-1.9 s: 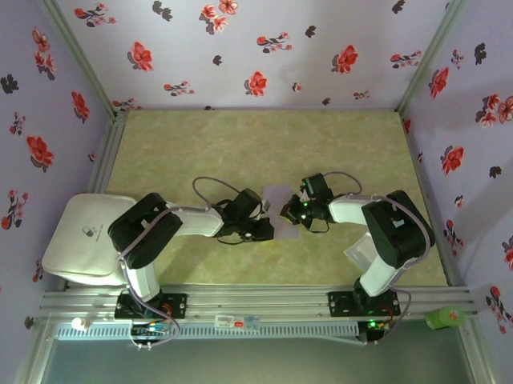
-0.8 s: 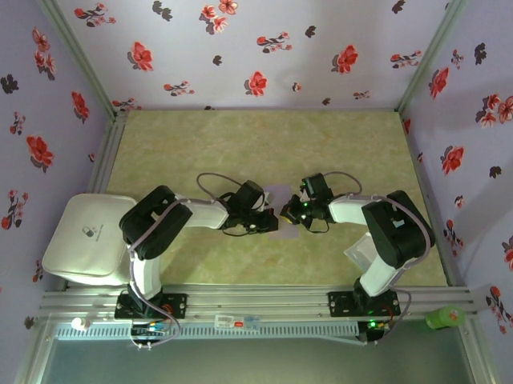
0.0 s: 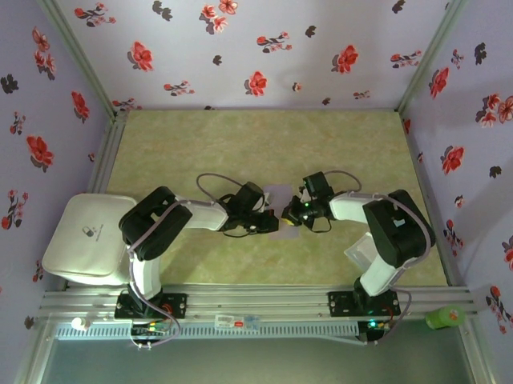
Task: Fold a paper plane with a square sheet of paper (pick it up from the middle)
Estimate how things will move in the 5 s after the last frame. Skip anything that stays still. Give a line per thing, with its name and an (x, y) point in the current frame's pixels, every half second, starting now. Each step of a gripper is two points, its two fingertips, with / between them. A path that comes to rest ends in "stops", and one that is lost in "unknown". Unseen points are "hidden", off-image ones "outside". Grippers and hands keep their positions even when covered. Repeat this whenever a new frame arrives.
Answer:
robot's right gripper: (284, 218)/(284, 218) (293, 213)/(293, 213) (302, 201)/(302, 201) (285, 211)/(286, 211) (290, 212)/(290, 212) (291, 212)/(291, 212) (291, 212)/(291, 212) (291, 212)/(291, 212) (291, 212)/(291, 212) (292, 209)/(292, 209) (286, 223)/(286, 223)

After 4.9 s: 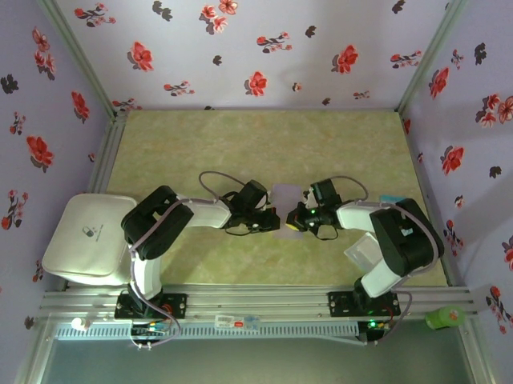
robot's left gripper: (279, 227)/(280, 227) (279, 227)/(280, 227) (280, 227)/(280, 227) (280, 228)/(280, 228) (280, 229)/(281, 229) (287, 222)/(287, 222) (288, 226)/(288, 226) (275, 239)/(276, 239) (280, 207)/(281, 207) (279, 217)/(279, 217) (277, 222)/(277, 222)
robot's right gripper: (287, 223)/(287, 223) (285, 221)/(285, 221) (286, 220)/(286, 220) (303, 207)/(303, 207) (293, 212)/(293, 212) (294, 216)/(294, 216) (294, 216)/(294, 216) (294, 216)/(294, 216) (296, 202)/(299, 204) (299, 218)/(305, 224) (296, 228)/(303, 234)

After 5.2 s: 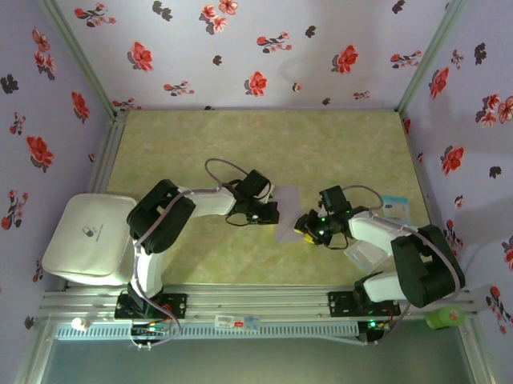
lilac paper sheet: (288, 214) (288, 213) (289, 213) (289, 211) (289, 210) (296, 207) (306, 207) (285, 216) (274, 220) stops
robot's left gripper: (278, 222)/(278, 222) (278, 222)/(278, 222) (279, 222)/(279, 222) (279, 222)/(280, 222) (276, 220)/(277, 219) (252, 194)/(256, 193) (224, 190)/(228, 188) (200, 192)/(205, 190) (215, 196)/(222, 193) (245, 211)/(252, 209) (257, 216)/(263, 214)
robot's right gripper: (296, 230)/(303, 236) (288, 218)/(297, 226) (294, 208)/(300, 215) (294, 207)/(298, 211) (296, 209)/(296, 209) (308, 196)/(308, 196) (317, 199)/(317, 199) (275, 212)/(277, 211) (269, 204)/(279, 206) (286, 213)/(287, 214) (282, 218)/(283, 219)

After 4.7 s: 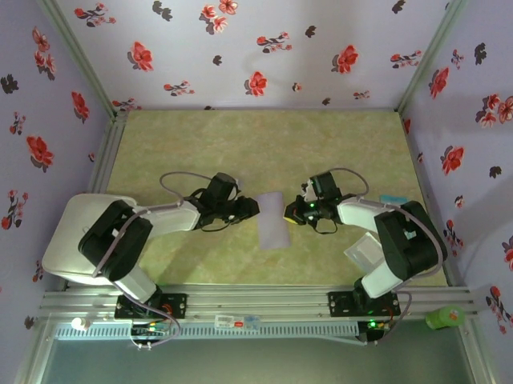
robot's left gripper: (254, 213)/(259, 210) (256, 217)/(262, 214) (253, 221)/(260, 218) (255, 224)/(260, 221) (259, 222)/(263, 220) (261, 220)/(261, 220) (260, 216)/(261, 216) stops
robot's right gripper: (285, 216)/(285, 216) (283, 222)/(284, 223) (283, 223)/(283, 224) (283, 223)/(283, 224) (282, 223)/(283, 224) (281, 221)/(284, 223) (285, 217)/(298, 215) (268, 250)/(278, 235) (264, 246)/(274, 230) (263, 241)/(270, 231) (265, 236)/(268, 232)

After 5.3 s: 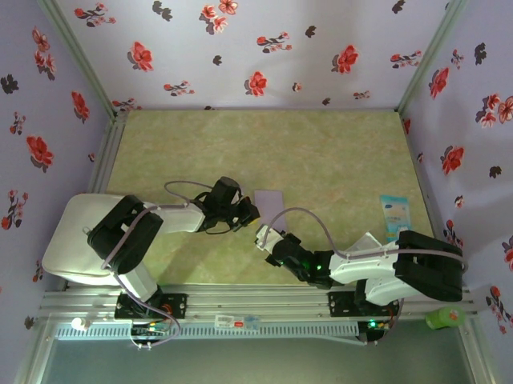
robot's left gripper: (260, 216)/(260, 216) (260, 216)/(260, 216) (258, 216)/(260, 214) (248, 199)/(253, 196) (265, 189)/(269, 187) (257, 196)/(263, 194) (246, 215)/(255, 210) (257, 211)/(260, 209) stops
robot's right gripper: (266, 236)/(269, 233) (267, 236)/(269, 234) (267, 237)/(267, 237) (267, 230)/(267, 230) (266, 226)/(266, 226) (267, 226)/(267, 226) (266, 225)/(267, 225) (266, 225)/(266, 225) (261, 235)/(270, 226) (255, 241)/(269, 226) (258, 236)/(267, 227)

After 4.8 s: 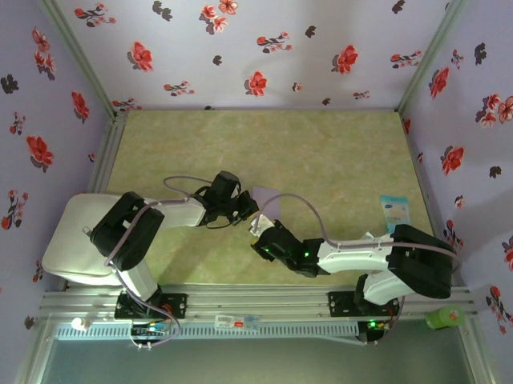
robot's left gripper: (259, 210)/(259, 210) (259, 210)/(259, 210) (256, 211)/(259, 208) (249, 191)/(256, 187) (270, 190)/(274, 188) (268, 206)/(271, 205) stops
robot's right gripper: (257, 239)/(269, 226) (260, 233)/(265, 228) (264, 229)/(264, 229) (265, 227)/(265, 227) (261, 228)/(261, 228) (263, 232)/(263, 232) (270, 228)/(270, 228) stops

